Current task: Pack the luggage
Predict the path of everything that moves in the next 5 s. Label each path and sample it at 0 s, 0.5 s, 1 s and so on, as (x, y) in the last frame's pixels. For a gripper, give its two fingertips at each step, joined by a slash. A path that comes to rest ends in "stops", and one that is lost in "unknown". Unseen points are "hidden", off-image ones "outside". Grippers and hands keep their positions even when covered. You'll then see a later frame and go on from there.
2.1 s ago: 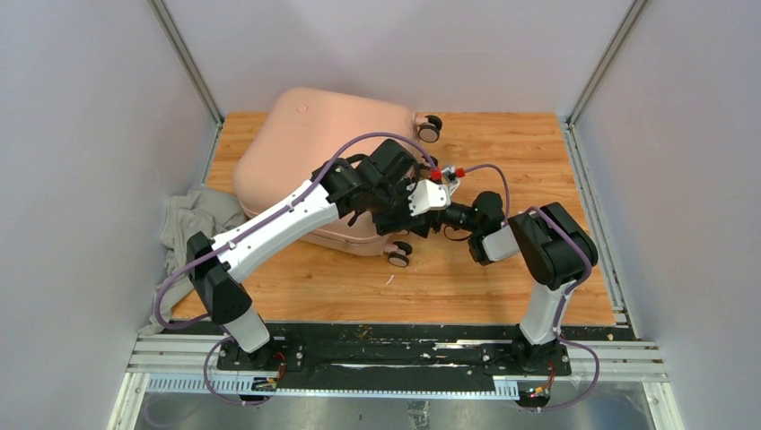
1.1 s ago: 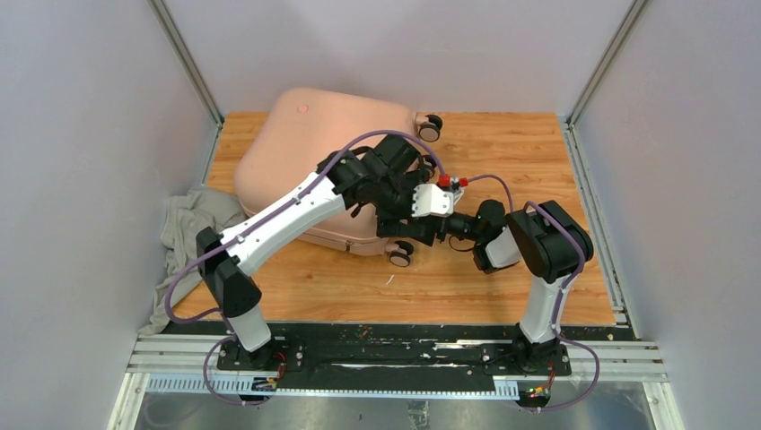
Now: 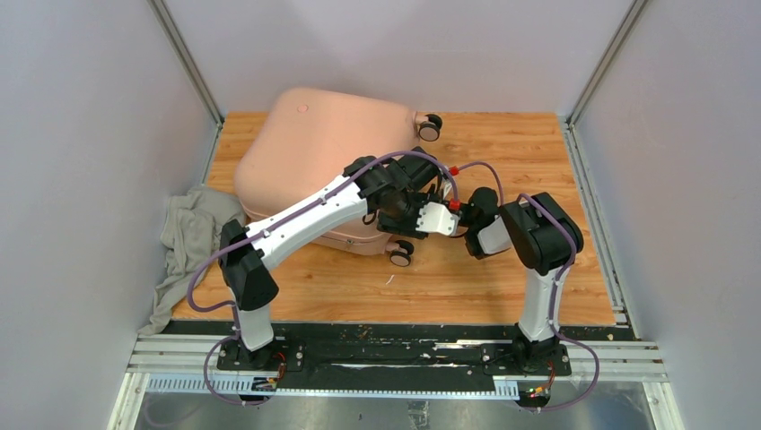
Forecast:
robot's left gripper: (400, 211)/(396, 229) (399, 211)/(396, 229) (400, 209)/(399, 226) (398, 209)/(398, 226) (406, 199)/(408, 215) (408, 196)/(411, 212) (411, 193)/(416, 209) (419, 186)/(425, 202) (420, 186)/(426, 202) stops
robot's right gripper: (397, 223)/(399, 214) (396, 223)/(397, 221) (397, 225)/(397, 225) (391, 235)/(391, 235) (385, 238)/(385, 238) (378, 237)/(378, 236) (386, 241)/(387, 240) (410, 228)/(414, 226) (390, 230)/(400, 224) stops

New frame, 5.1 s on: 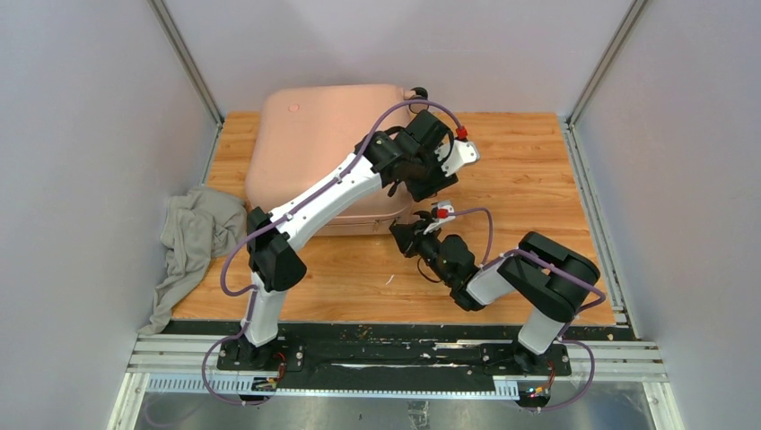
robot's left gripper: (424, 179)/(431, 195) (425, 178)/(432, 193) (423, 183)/(430, 198) (309, 92)/(343, 117) (201, 176)/(238, 184) (211, 185)/(242, 188) (234, 193)/(260, 193) (239, 195)/(263, 195) stops
robot's right gripper: (392, 224)/(395, 223) (390, 224)/(391, 224) (386, 231)/(388, 230) (407, 221)/(422, 218) (392, 235)/(408, 231) (390, 227)/(406, 225) (396, 225)/(411, 221) stops

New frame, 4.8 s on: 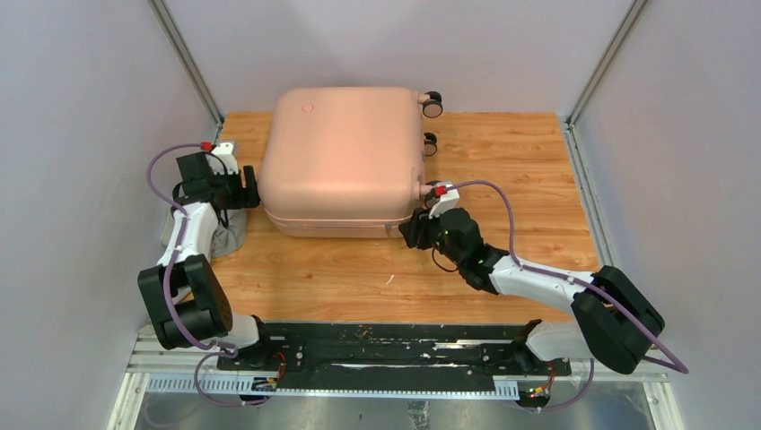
robot's left gripper: (240, 196)/(263, 195) (240, 196)/(263, 195) (243, 197)/(265, 197) (244, 198)/(267, 198) (244, 198)/(267, 198) (253, 198)/(267, 198) (252, 196)/(264, 197) (251, 195)/(262, 196) (300, 212)/(308, 215) (277, 209)/(300, 217) (253, 230)/(282, 233)
robot's right gripper: (401, 225)/(415, 222) (399, 227)/(412, 223) (401, 238)/(416, 233) (405, 229)/(419, 225) (406, 229)/(408, 229) (403, 231)/(404, 231) (390, 233)/(392, 232) (375, 230)/(376, 229) (367, 229)/(368, 229) (389, 239)/(414, 228) (498, 216)/(535, 226)

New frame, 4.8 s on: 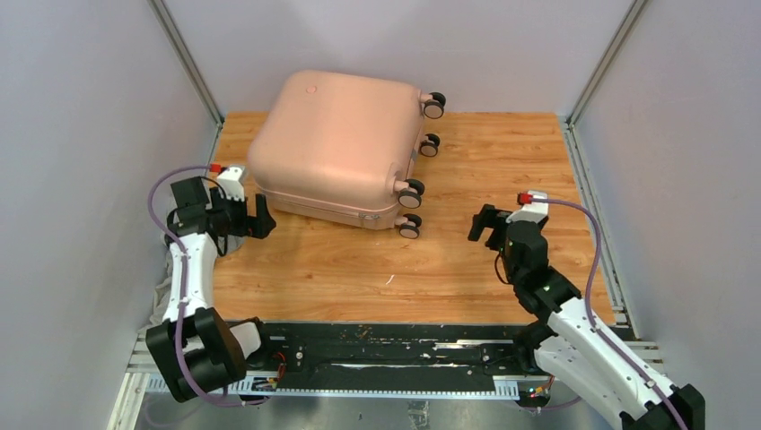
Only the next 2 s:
robot's left gripper: (246, 217)/(275, 222) (274, 220)/(302, 232) (270, 204)/(300, 211) (267, 204)/(299, 208) (264, 205)/(296, 208)
robot's right gripper: (476, 215)/(512, 221) (525, 225)/(561, 238) (518, 218)/(552, 226) (509, 216)/(544, 221) (507, 217)/(542, 222)

